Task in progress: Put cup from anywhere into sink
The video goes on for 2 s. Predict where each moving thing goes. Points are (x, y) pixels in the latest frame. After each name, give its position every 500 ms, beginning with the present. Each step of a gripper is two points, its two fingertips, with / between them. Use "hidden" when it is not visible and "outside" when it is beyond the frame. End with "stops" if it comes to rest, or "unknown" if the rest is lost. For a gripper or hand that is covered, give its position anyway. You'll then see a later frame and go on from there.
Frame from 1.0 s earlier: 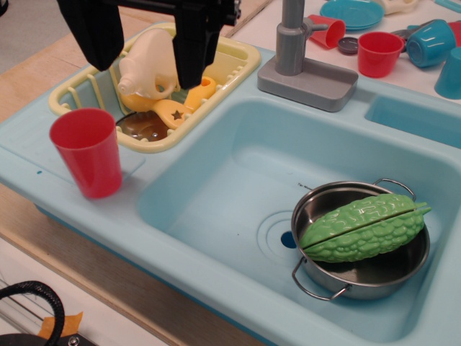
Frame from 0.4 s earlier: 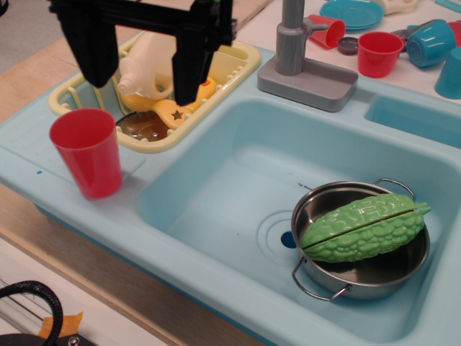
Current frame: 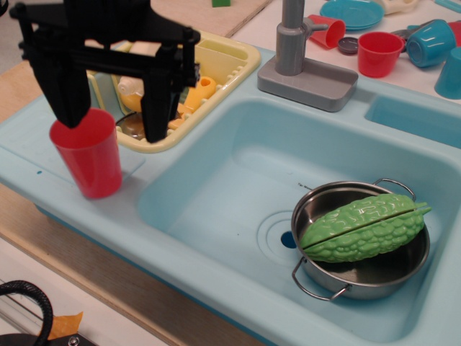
red plastic cup: (89, 151) (88, 152) (88, 153) (113, 136) (174, 115)
black robot gripper: (73, 127)/(153, 142) (79, 151)/(150, 161) (95, 169)/(143, 177) (127, 151)/(152, 156) (191, 130)/(202, 135)

